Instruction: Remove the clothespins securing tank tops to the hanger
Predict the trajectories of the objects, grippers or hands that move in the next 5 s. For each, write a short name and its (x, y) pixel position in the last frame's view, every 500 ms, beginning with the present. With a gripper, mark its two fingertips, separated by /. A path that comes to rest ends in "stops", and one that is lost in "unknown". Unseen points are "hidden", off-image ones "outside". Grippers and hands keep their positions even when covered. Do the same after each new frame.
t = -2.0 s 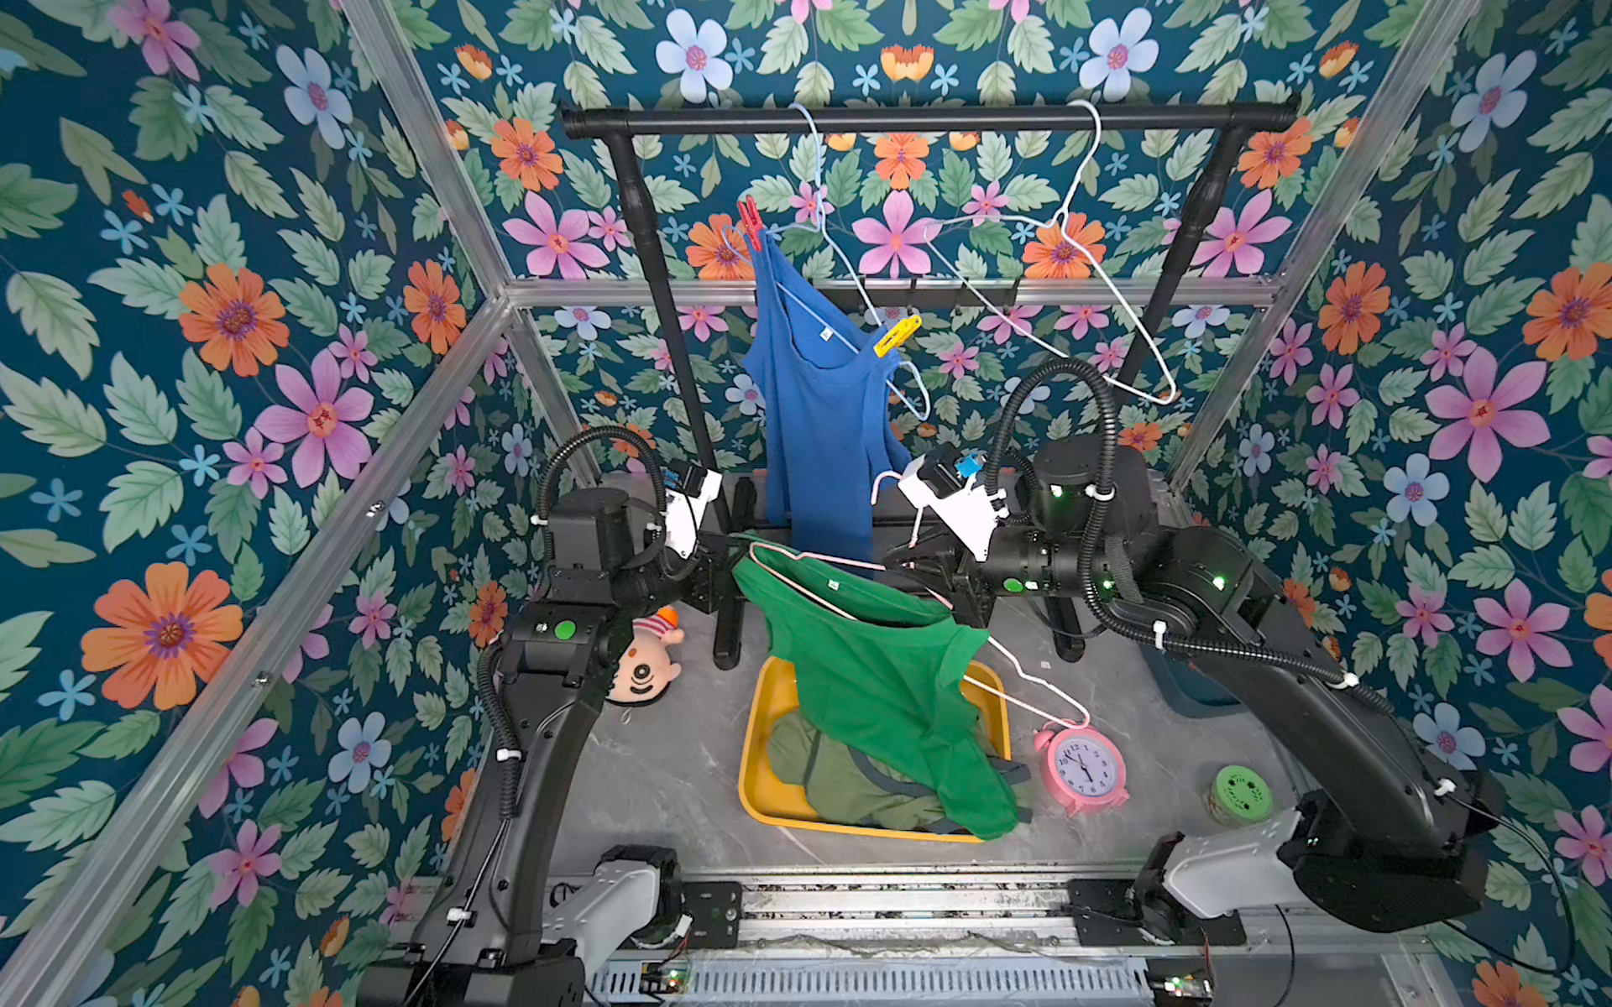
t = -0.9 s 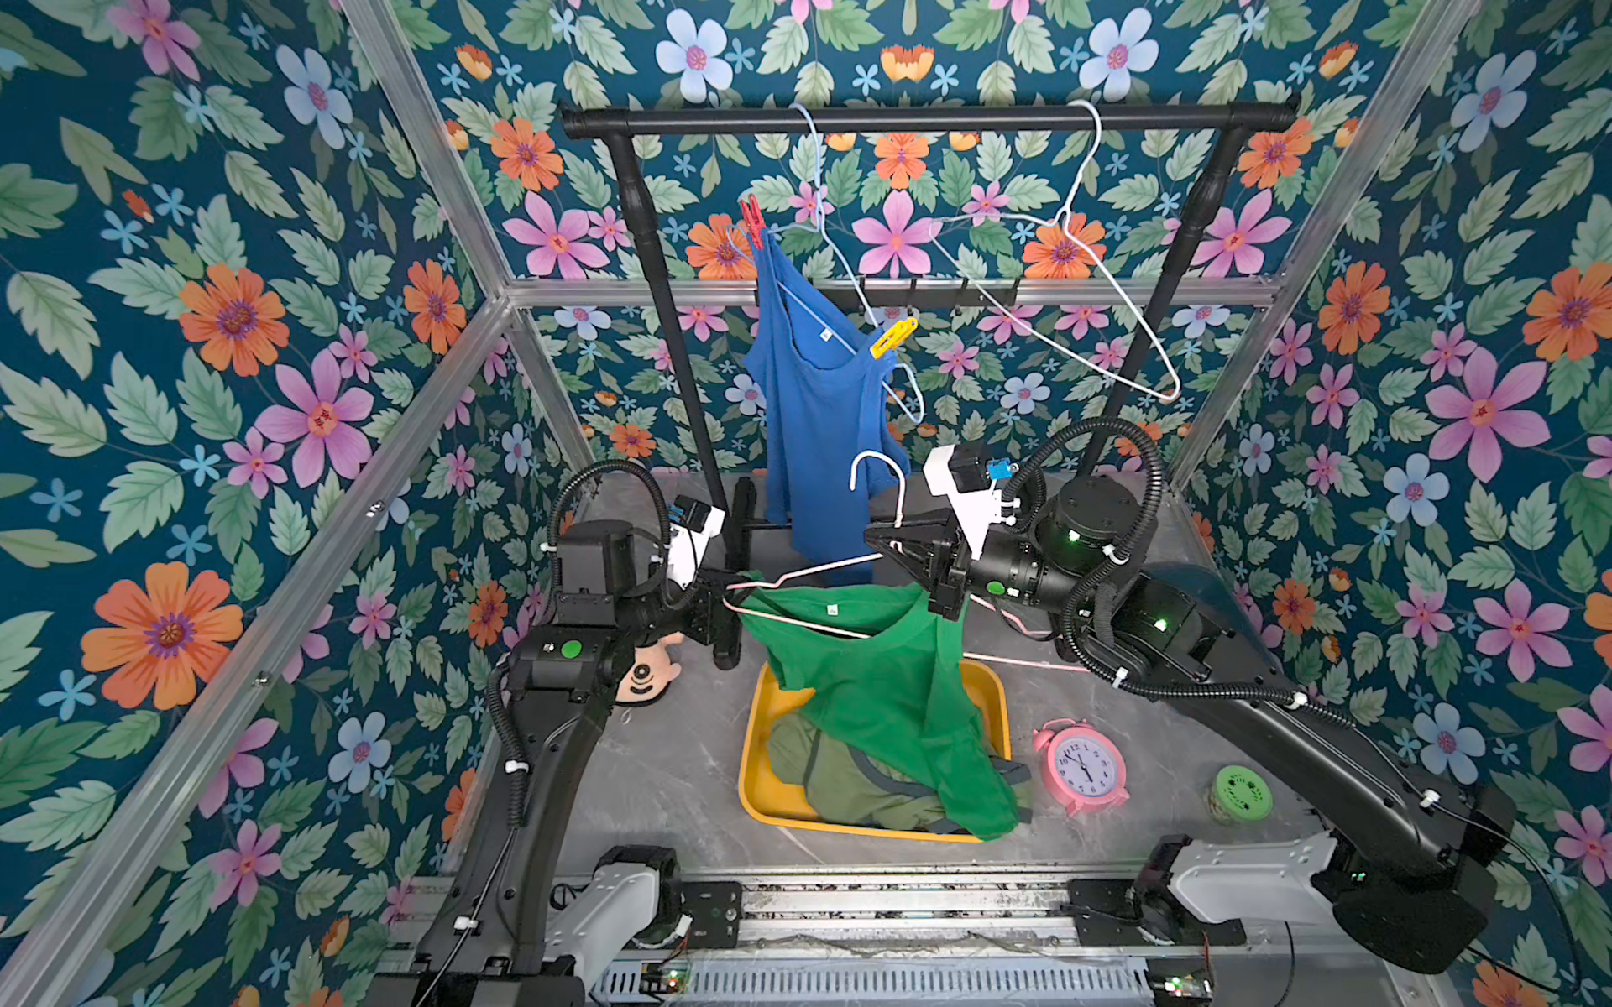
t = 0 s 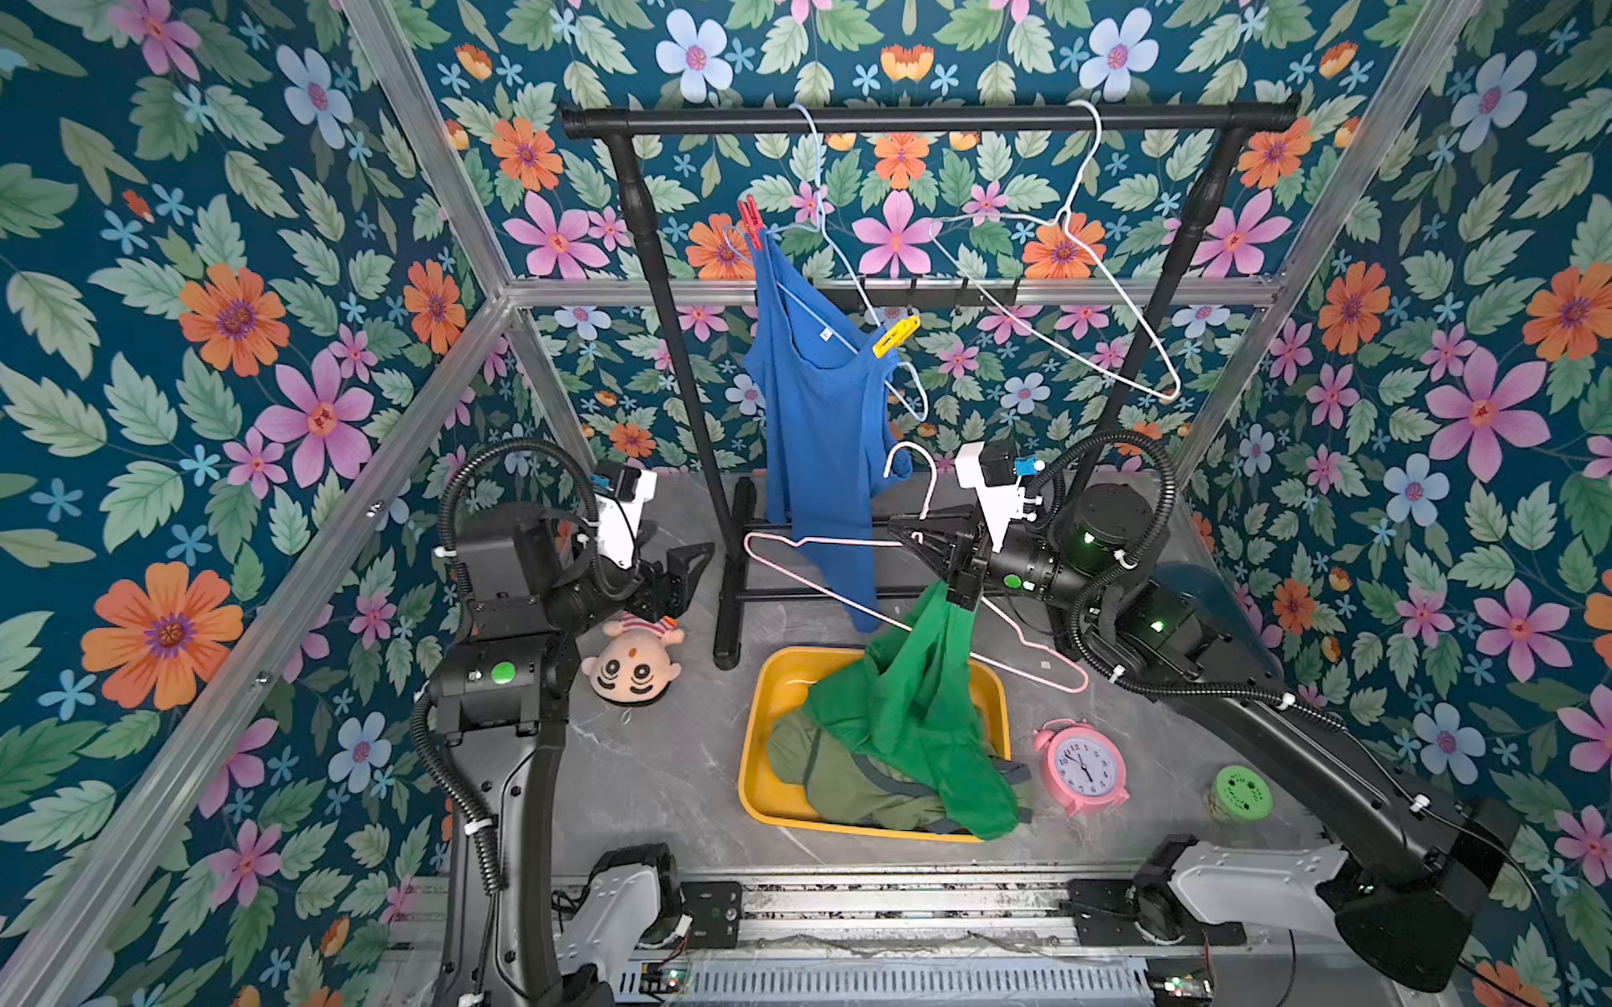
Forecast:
pink wire hanger: (917, 579) (879, 556) (850, 580) (821, 604) (811, 604) (801, 622) (791, 622) (785, 622) (777, 626) (759, 639) (748, 640)
robot's left gripper: (663, 516)/(715, 540) (705, 523)/(746, 568) (715, 518)/(753, 578) (710, 535)/(746, 595) (686, 515)/(731, 571) (694, 529)/(734, 582) (717, 558)/(746, 608) (728, 589)/(743, 616) (738, 604)/(740, 606) (734, 625)/(735, 627) (717, 643)/(718, 645)
robot's right gripper: (892, 525)/(893, 523) (854, 501)/(854, 499) (833, 538)/(833, 537) (799, 552)/(799, 551) (792, 540)/(791, 539) (791, 570)/(790, 569) (781, 574)/(780, 572) (777, 572)/(776, 571) (776, 571)/(775, 570) (807, 591)/(802, 580) (877, 631)/(883, 617)

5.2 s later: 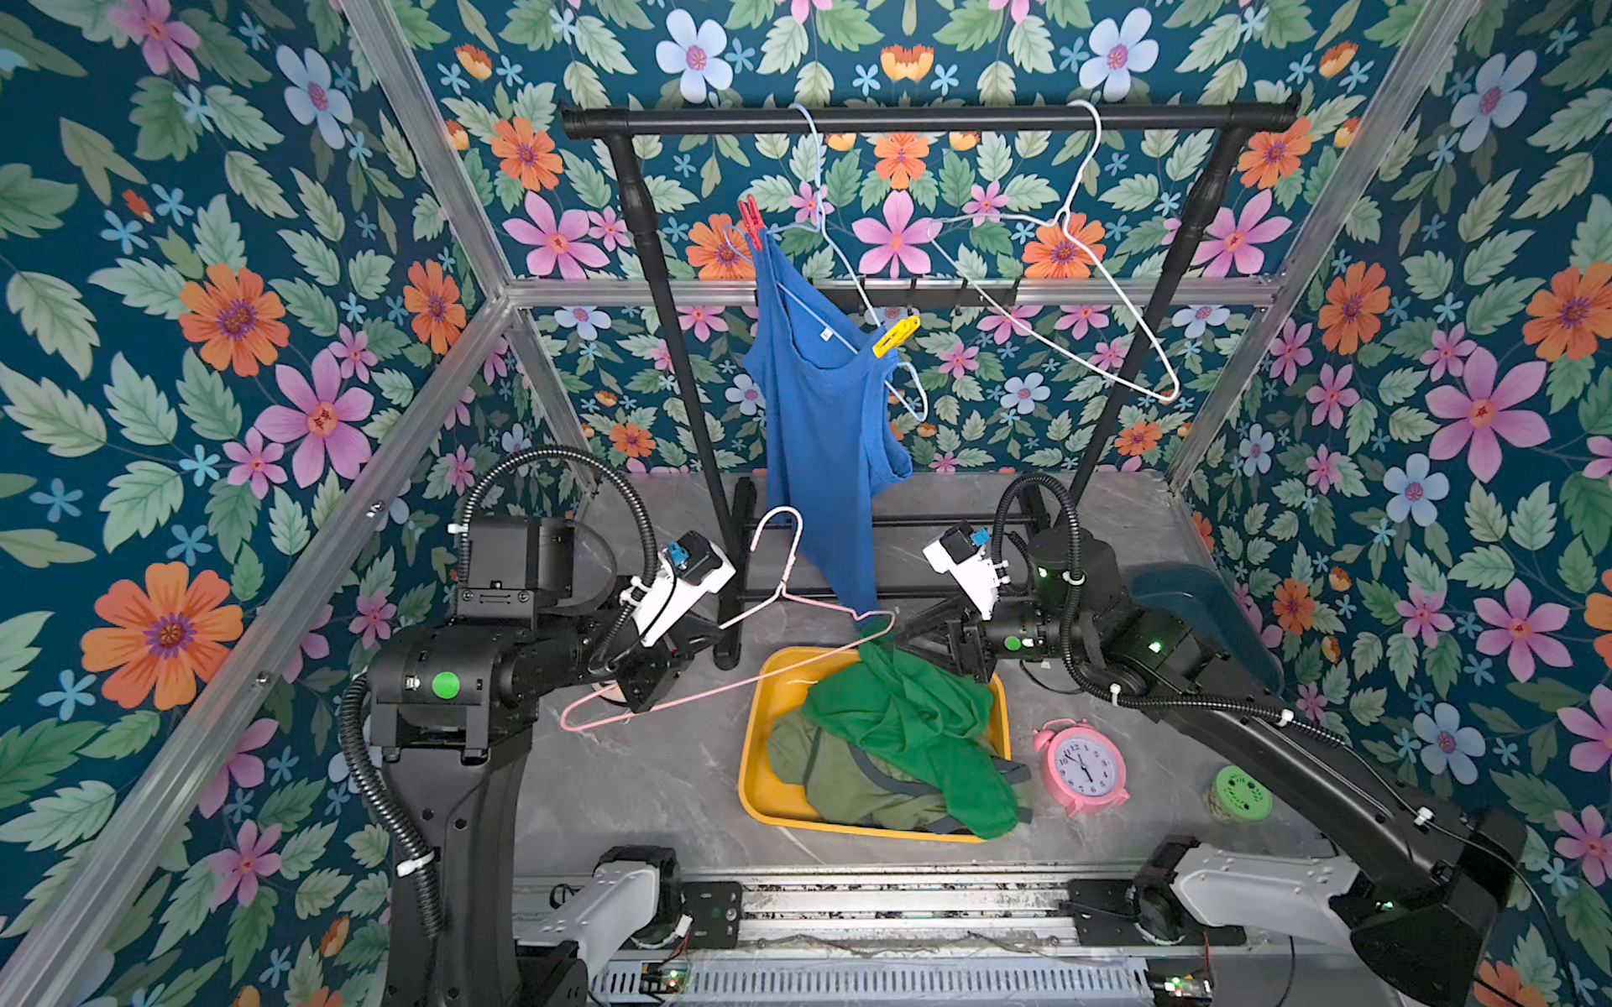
pink wire hanger: (746, 637) (793, 587) (801, 587) (807, 585) (815, 582) (828, 573) (885, 548) (992, 536) (1054, 485) (1047, 372) (1041, 247)
robot's left gripper: (719, 625)/(720, 627) (742, 580)/(744, 582) (748, 587)/(749, 590) (750, 587)/(750, 589) (753, 584)/(754, 587) (751, 560)/(757, 578) (728, 536)/(758, 596) (712, 507)/(751, 566) (713, 495)/(754, 553) (717, 492)/(758, 547) (719, 482)/(759, 534)
robot's right gripper: (895, 642)/(902, 629) (979, 593)/(983, 585) (1005, 585)/(1007, 575) (1014, 586)/(1015, 577) (1015, 581)/(1014, 573) (1029, 593)/(1028, 591) (1073, 594)/(1073, 593) (1145, 604)/(1145, 602) (1201, 593)/(1203, 592) (1173, 440)/(1174, 440) (1153, 348)/(1155, 348)

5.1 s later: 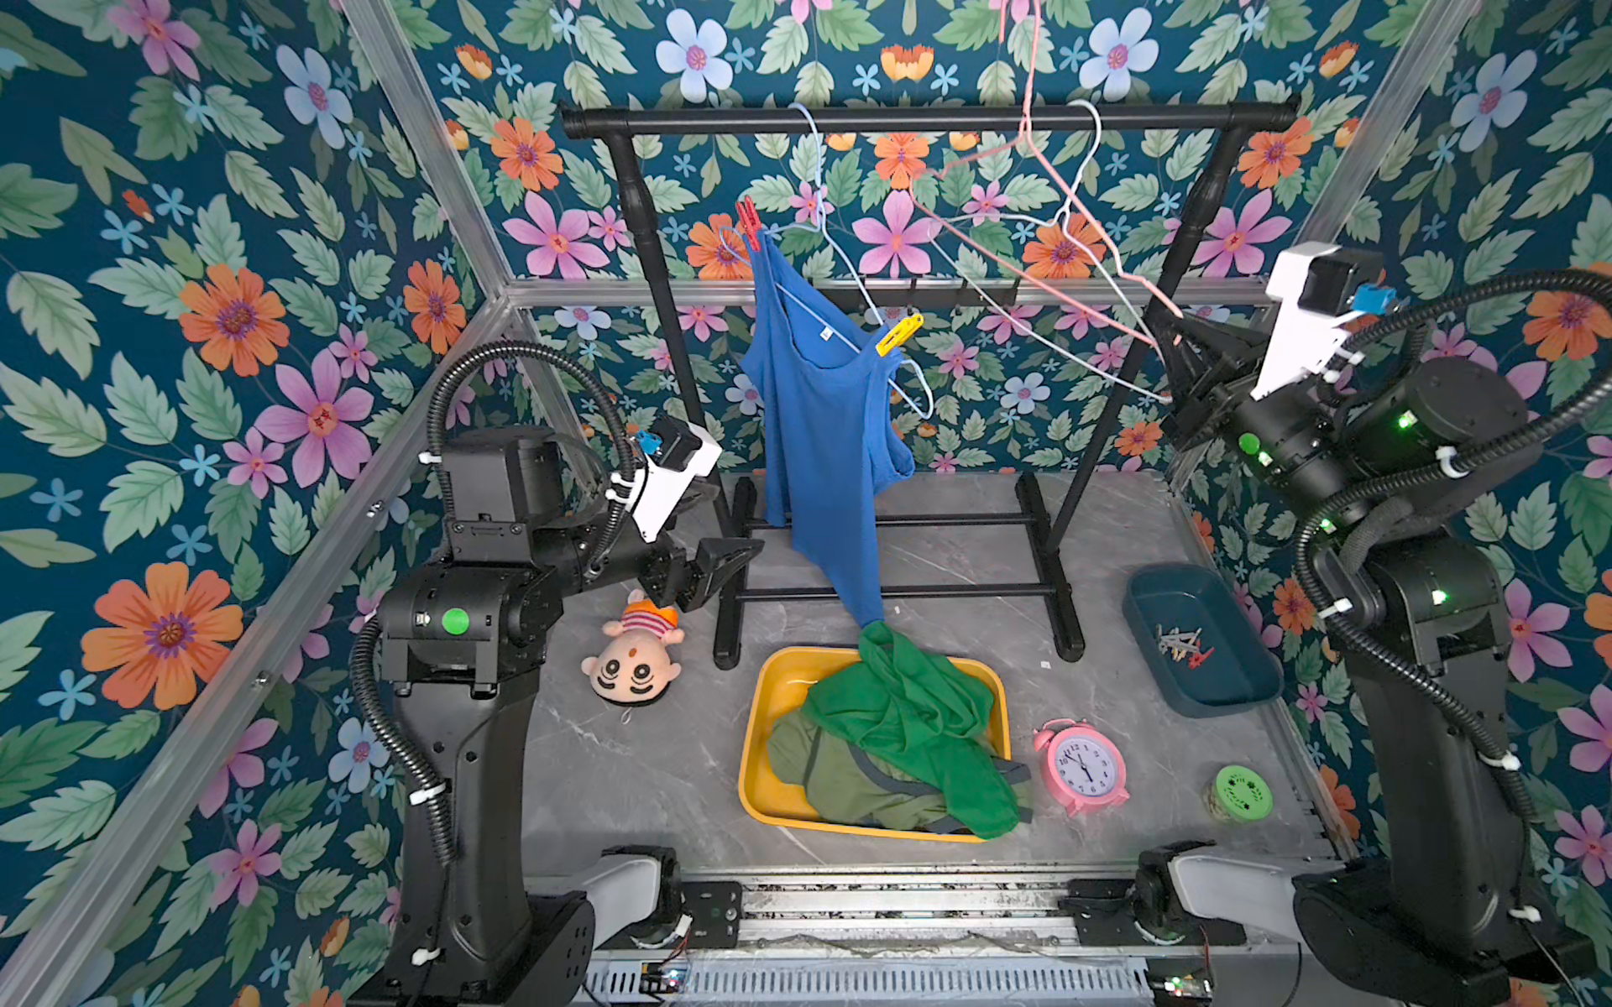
pink wire hanger: (1040, 222) (1005, 267) (992, 292) (985, 291) (977, 290) (967, 290) (960, 290) stops
pale blue wire hanger: (834, 282) (834, 282) (834, 282) (834, 282) (834, 282) (834, 282) (834, 282) (834, 282) (822, 280) (809, 276) (804, 246)
yellow clothespin: (897, 335) (904, 332) (902, 332) (902, 332) (902, 332) (903, 332) (897, 335) (896, 336) (901, 329) (902, 320) (912, 299)
red clothespin: (748, 224) (746, 227) (746, 227) (746, 227) (746, 227) (746, 227) (750, 224) (750, 223) (727, 233) (710, 239) (696, 203)
robot's right gripper: (1156, 327)/(1157, 326) (1117, 350)/(1119, 350) (1098, 402)/(1120, 392) (1051, 413)/(1075, 392) (899, 433)/(918, 413) (885, 433)/(906, 415) (934, 416)/(955, 391) (898, 387)/(921, 369) (894, 382)/(901, 377) (902, 364)/(902, 363) (916, 343)/(916, 343)

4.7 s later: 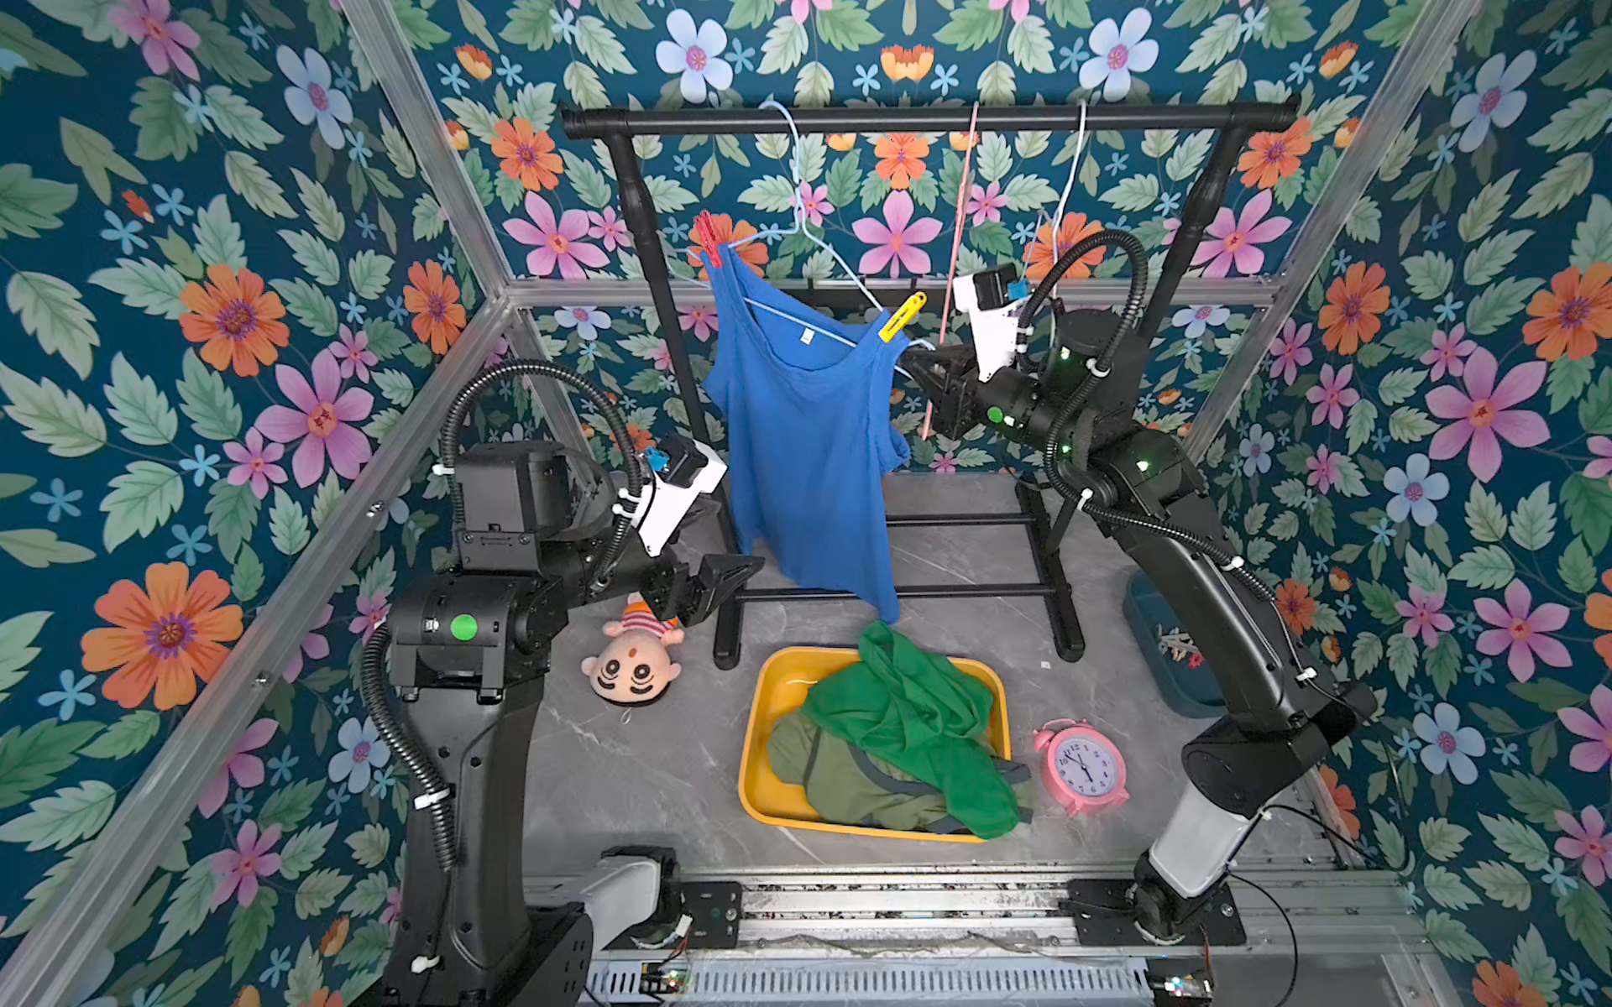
blue tank top: (809, 433) (801, 405) (811, 430) (846, 503) (884, 559) (894, 612) (874, 632) (853, 634) (829, 632) (814, 632) (814, 632)
pale blue wire hanger: (806, 274) (803, 227) (814, 222) (829, 310) (892, 340) (884, 448) (849, 488) (813, 497) (781, 493) (766, 488) (766, 488)
yellow clothespin: (902, 317) (919, 287) (962, 284) (1003, 360) (1096, 400) (1065, 478) (1012, 514) (983, 510) (955, 498) (934, 488) (932, 488)
red clothespin: (708, 239) (688, 179) (683, 171) (683, 279) (720, 302) (733, 423) (710, 483) (671, 502) (632, 503) (614, 509) (612, 509)
robot's left gripper: (720, 497)/(760, 551) (719, 497)/(760, 552) (695, 455)/(745, 517) (661, 392)/(725, 463) (628, 374)/(705, 457) (637, 385)/(710, 475) (679, 409)/(728, 501) (700, 395)/(727, 475) (723, 375)/(739, 444) (757, 371)/(763, 431) (763, 396)/(764, 407)
robot's right gripper: (903, 359)/(903, 358) (919, 332)/(919, 332) (962, 331)/(962, 331) (999, 408)/(999, 408) (1085, 448)/(1085, 447) (1069, 520)/(1069, 519) (1023, 553)/(1024, 552) (993, 550)/(993, 549) (968, 538)/(968, 538) (950, 529)/(950, 528) (946, 529)/(946, 528)

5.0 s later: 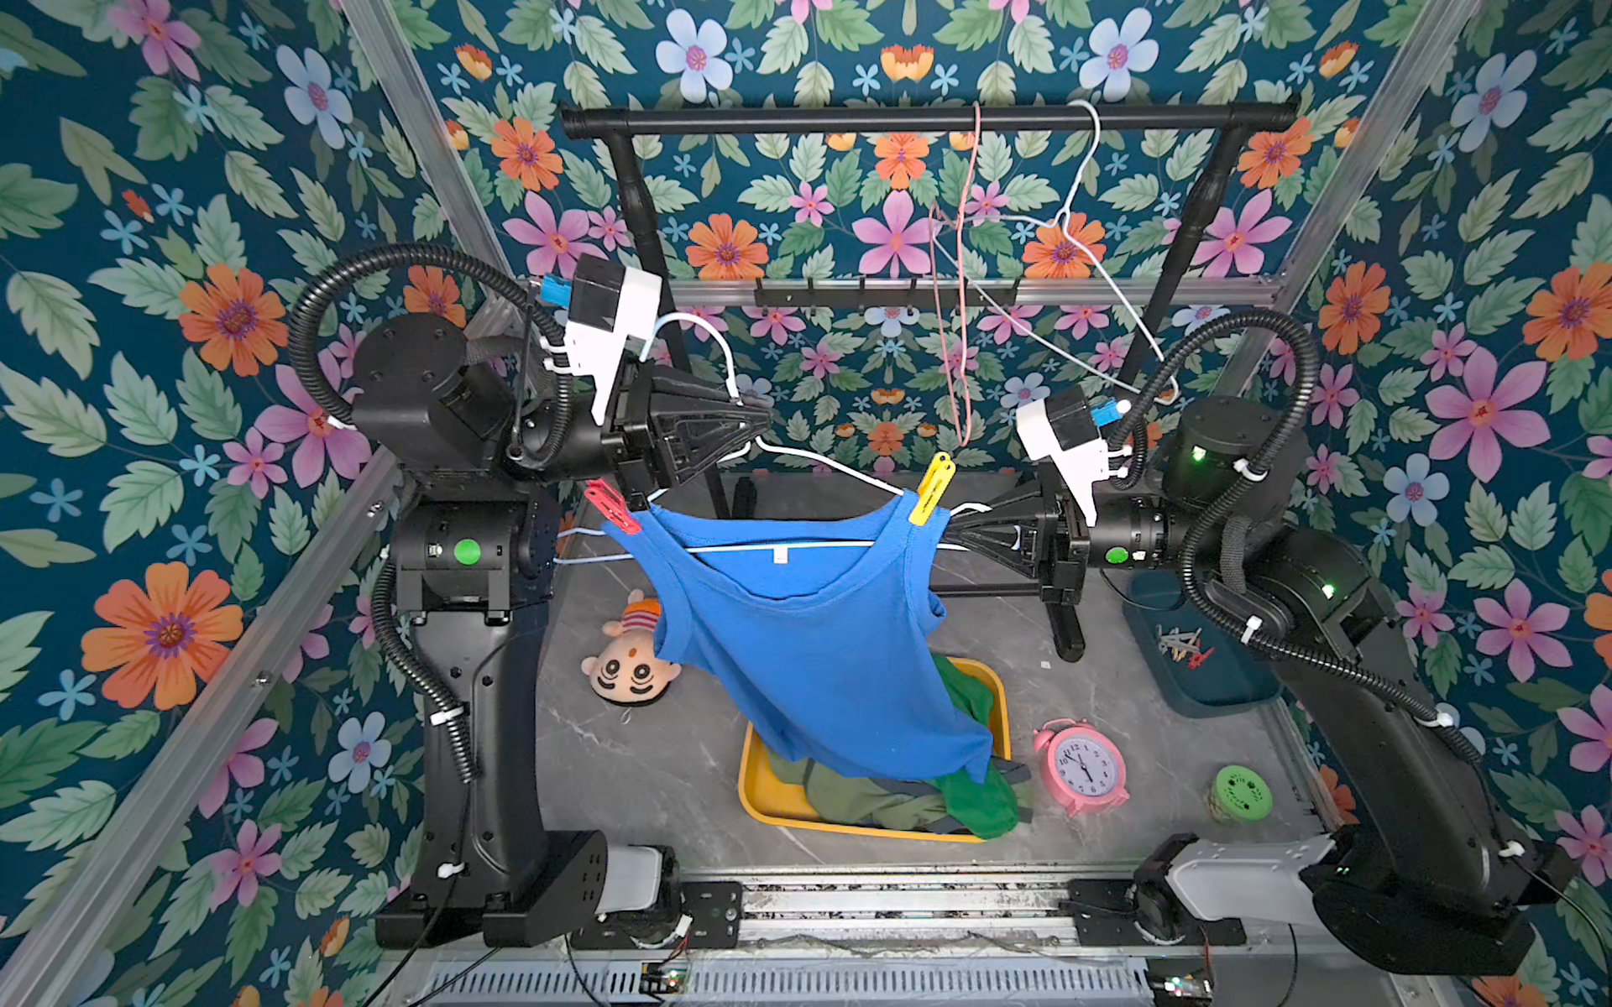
yellow clothespin: (932, 488) (930, 503) (928, 509) (927, 509) (927, 510) (927, 511) (931, 511) (961, 470) (1083, 496) hidden hidden
robot's left gripper: (763, 396)/(764, 407) (768, 413)/(768, 416) (770, 422)/(770, 425) stops
robot's right gripper: (946, 529)/(946, 528) (946, 542)/(949, 512) (961, 506)/(961, 472) (953, 492)/(942, 461) (943, 484)/(931, 458) (939, 495)/(926, 477) (933, 495)/(929, 489) (963, 442)/(961, 437) (1093, 479)/(1096, 478) (1183, 574)/(1188, 577) (1209, 621)/(1213, 624)

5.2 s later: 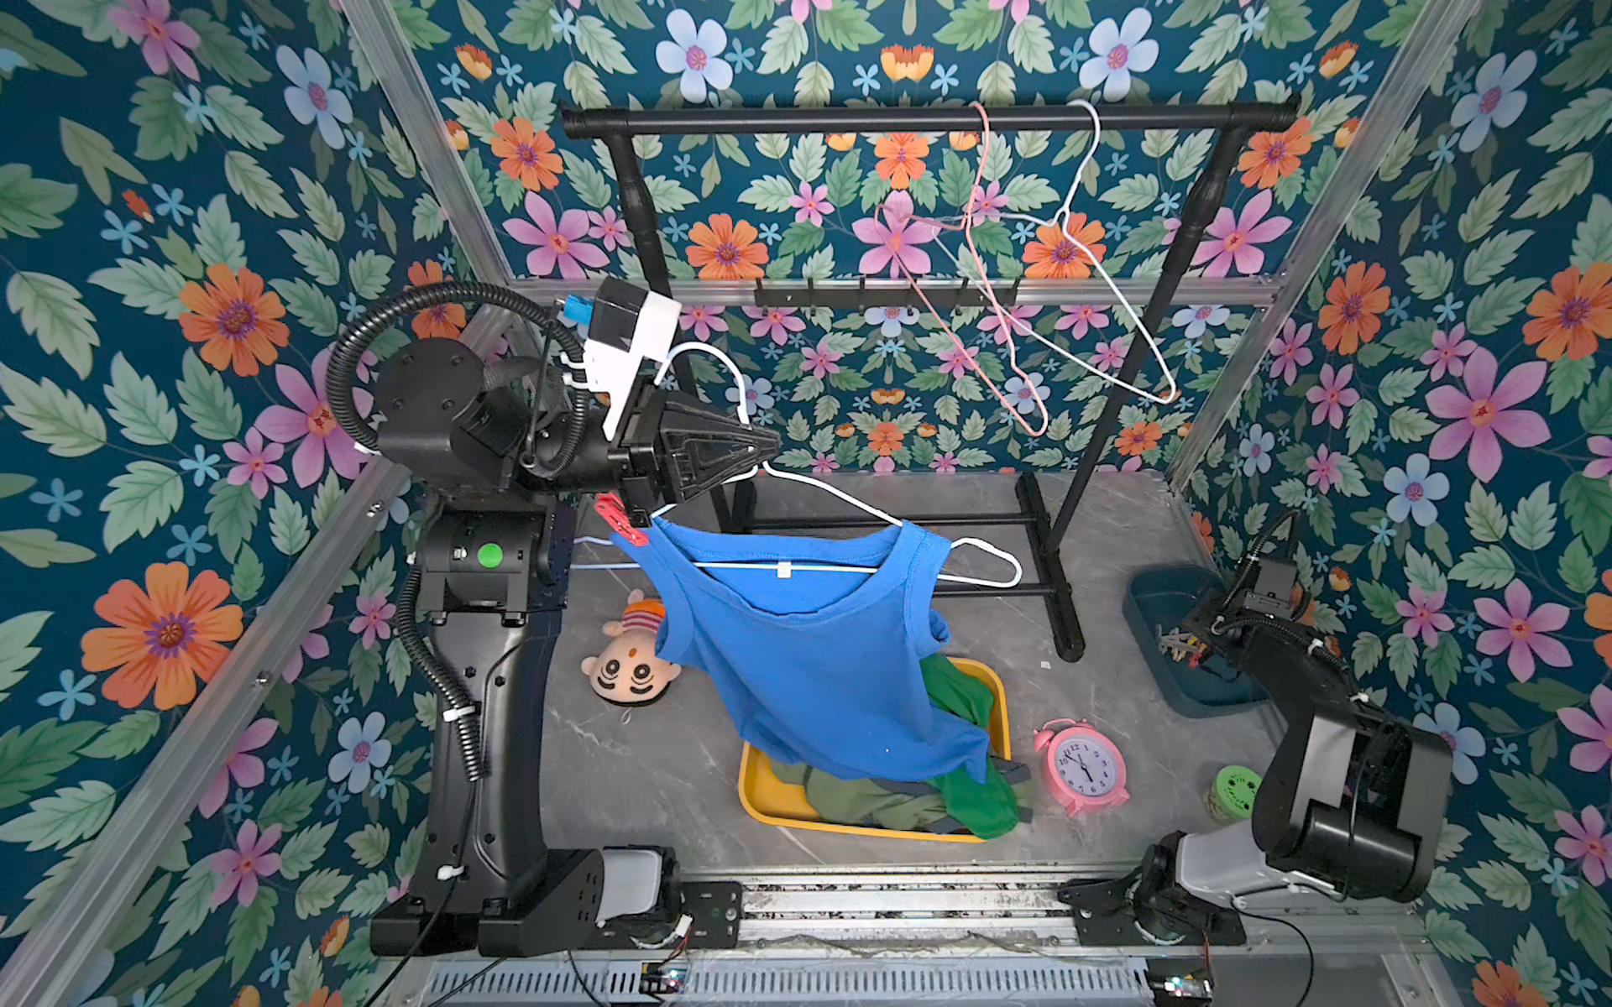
blue tank top: (816, 642) (816, 642) (816, 642) (816, 642) (816, 642) (816, 642) (816, 642) (821, 641) (830, 638) (840, 635) (851, 632)
pale blue wire hanger: (773, 514) (773, 514) (775, 514) (776, 514) (776, 514) (776, 514) (776, 514) (784, 510) (802, 503) (819, 496) (844, 488)
red clothespin: (620, 521) (620, 521) (623, 519) (625, 517) (625, 516) (625, 514) (625, 515) (636, 511) (659, 499) (683, 488) (713, 478)
robot's left gripper: (770, 427)/(769, 430) (770, 428)/(770, 431) (771, 427)/(770, 430) (771, 425)/(771, 427) (771, 427)/(771, 430) (771, 426)/(771, 429) (771, 429)/(771, 431) (772, 427)/(771, 429) (773, 425)/(772, 428) (765, 402)/(760, 449) (732, 379)/(733, 467)
robot's right gripper: (1210, 622)/(1215, 625) (1187, 619)/(1208, 634) (1201, 579)/(1232, 603) (1161, 506)/(1179, 503) (956, 453)/(956, 429) (821, 499)/(828, 475) (861, 472)/(874, 442) (822, 505)/(825, 484) (817, 499)/(817, 498) (836, 491)/(836, 490) (926, 477)/(926, 475)

